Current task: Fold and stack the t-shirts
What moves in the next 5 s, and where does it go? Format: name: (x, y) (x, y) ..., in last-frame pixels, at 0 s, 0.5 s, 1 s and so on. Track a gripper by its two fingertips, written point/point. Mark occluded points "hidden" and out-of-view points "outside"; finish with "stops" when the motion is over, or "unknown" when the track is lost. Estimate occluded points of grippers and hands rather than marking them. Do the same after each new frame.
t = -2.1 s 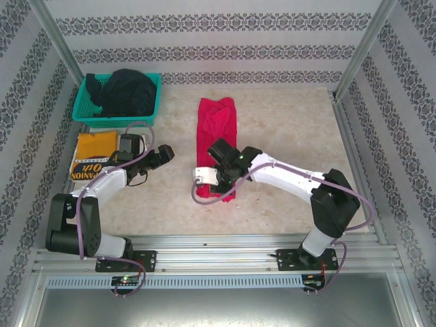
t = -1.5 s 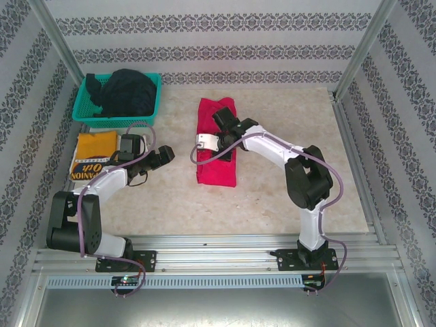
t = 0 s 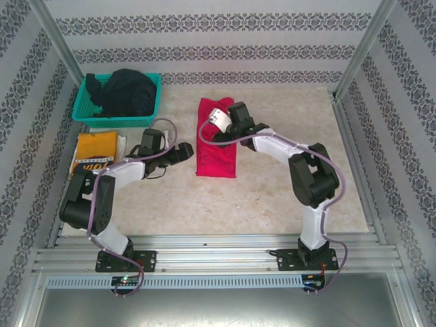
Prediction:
red t-shirt: (217, 138) (217, 138) (217, 138) (217, 138) (217, 138) (219, 137) (222, 146) (224, 159) stops
robot's left gripper: (176, 157)/(191, 151) (202, 163)/(206, 161) (201, 165)/(206, 162) (201, 165)/(206, 162) (201, 165)/(206, 162) (198, 167)/(204, 164) (174, 159)/(181, 155) (178, 160)/(188, 154) (180, 167)/(192, 151) stops
robot's right gripper: (214, 137)/(224, 123) (217, 138)/(226, 136) (208, 147)/(215, 148) (220, 128)/(230, 129) (208, 140)/(218, 130) (213, 136)/(220, 127) (215, 157)/(222, 150) (217, 163)/(227, 153) (217, 203)/(219, 187) (217, 204)/(218, 192) (220, 204)/(220, 192)

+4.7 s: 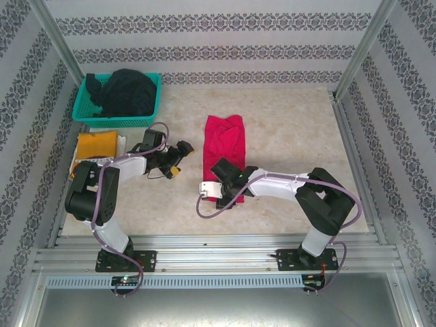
red t-shirt: (224, 159) (224, 159) (224, 159) (224, 159) (227, 166) (229, 165) (228, 162) (228, 155) (226, 148) (226, 143) (225, 139)
robot's left gripper: (180, 168)/(192, 152) (180, 169)/(192, 153) (180, 169)/(192, 153) (180, 168)/(192, 152) (194, 153)/(205, 144) (205, 147)/(211, 144) (210, 150)/(210, 150) (209, 151)/(209, 151) (207, 148)/(207, 148) stops
robot's right gripper: (218, 204)/(218, 192) (220, 203)/(220, 191) (223, 204)/(223, 192) (223, 196)/(223, 196) (227, 201)/(227, 201) (232, 199)/(232, 199) (231, 191)/(231, 191) (227, 157)/(228, 157) (223, 133)/(223, 133) (221, 123)/(221, 123) (220, 120)/(220, 120)

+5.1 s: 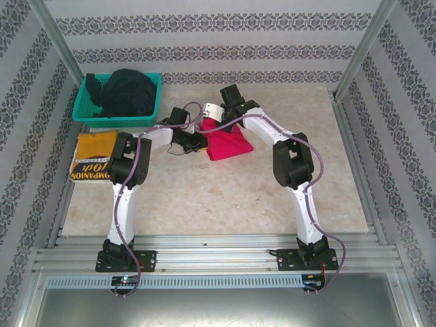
red t-shirt: (225, 138) (223, 137) (223, 136) (223, 137) (219, 149) (219, 151) (218, 151) (215, 152) (209, 154) stops
robot's left gripper: (207, 147)/(207, 147) (207, 148)/(207, 147) (201, 149)/(207, 145) (185, 152)/(200, 144) (184, 152)/(199, 144) (200, 140)/(208, 138) (205, 145)/(205, 145) (197, 149)/(197, 149) (185, 157)/(193, 153) (192, 142)/(201, 139) (202, 154)/(203, 154)
robot's right gripper: (218, 121)/(219, 121) (211, 125)/(216, 113) (229, 108)/(243, 99) (231, 131)/(239, 132) (225, 153)/(236, 154) (234, 133)/(244, 137) (231, 135)/(231, 135) (222, 133)/(222, 133) (216, 133)/(227, 134) (219, 126)/(230, 125) (208, 129)/(214, 130)

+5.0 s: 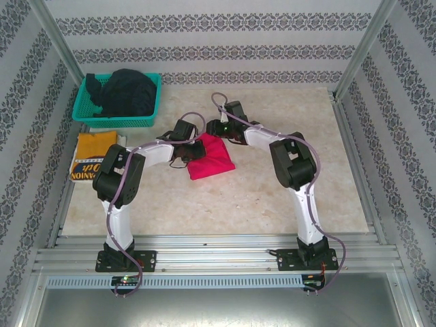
red t-shirt: (210, 155) (206, 156) (202, 156) (198, 157) (197, 157) (196, 158) (173, 154) (144, 149) (115, 145) (102, 147) (100, 152)
robot's left gripper: (202, 154)/(203, 154) (190, 155)/(196, 153) (171, 157)/(185, 152) (177, 160)/(188, 155) (186, 156)/(191, 152) (188, 155)/(188, 155) (165, 154)/(165, 154) (133, 147)/(134, 147) (105, 138)/(106, 138) (92, 136)/(93, 137) (89, 145)/(89, 145)
robot's right gripper: (208, 128)/(214, 129) (214, 132)/(225, 134) (215, 138)/(229, 140) (202, 152)/(214, 154) (199, 151)/(208, 154) (200, 151)/(211, 154) (195, 152)/(206, 147) (178, 156)/(186, 146) (176, 154)/(184, 143) stops

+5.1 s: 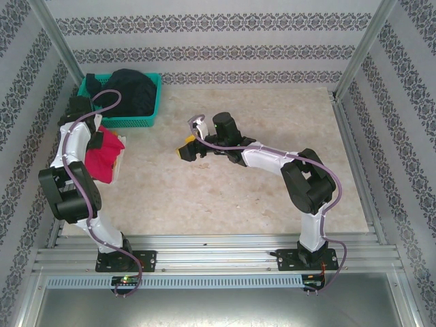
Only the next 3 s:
robot's left gripper: (87, 145)/(88, 145) (66, 144)/(92, 143) (78, 154)/(99, 142) (82, 157)/(97, 139) (123, 139)/(147, 135) (128, 160)/(151, 160) (128, 159)/(150, 158)
robot's right gripper: (177, 151)/(186, 141) (178, 149)/(187, 141) (179, 151)/(188, 143) (187, 150)/(196, 143) (241, 131)/(258, 128) (282, 143)/(304, 143) (286, 151)/(310, 154)

